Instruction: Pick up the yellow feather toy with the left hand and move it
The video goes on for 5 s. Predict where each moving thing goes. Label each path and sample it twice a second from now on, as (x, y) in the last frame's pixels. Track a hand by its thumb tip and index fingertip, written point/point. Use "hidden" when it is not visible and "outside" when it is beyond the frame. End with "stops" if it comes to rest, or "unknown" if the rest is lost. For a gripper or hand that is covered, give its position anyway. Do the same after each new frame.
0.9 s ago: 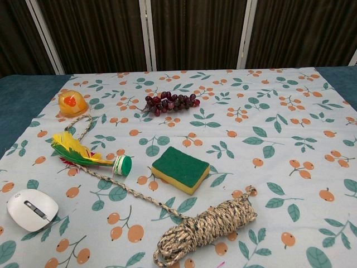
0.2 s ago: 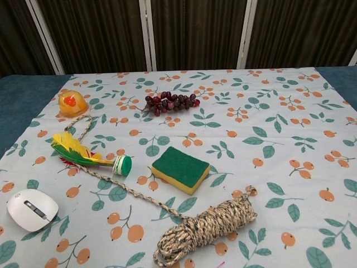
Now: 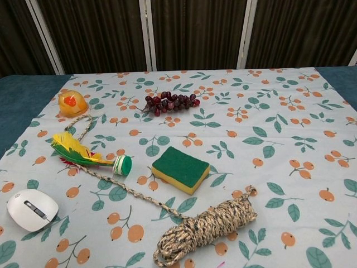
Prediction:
yellow, green and pink feather shuttlecock: (88, 156) (88, 156) (88, 156) (88, 156) (88, 156) (88, 156) (88, 157) (90, 155) (92, 139) (101, 115) (110, 112)
grey and black five-fingered robot hand: outside outside (23, 132)/(34, 117) (40, 137)/(47, 125) (50, 141)/(56, 131) (54, 145)/(59, 134) (56, 148)/(60, 138) (56, 145)/(58, 137) (59, 123)/(61, 116) (72, 91)/(75, 85) (84, 82)/(87, 78)

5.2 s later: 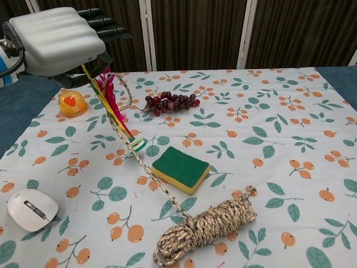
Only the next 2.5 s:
yellow, green and pink feather shuttlecock: (114, 111) (103, 119) (91, 114) (112, 123) (129, 127) (123, 130)
grey and black five-fingered robot hand: (89, 79)/(92, 75) (75, 84)/(78, 82) (59, 79)/(62, 76) (89, 91)/(94, 88) (109, 105)/(134, 94) (98, 86)/(157, 42)

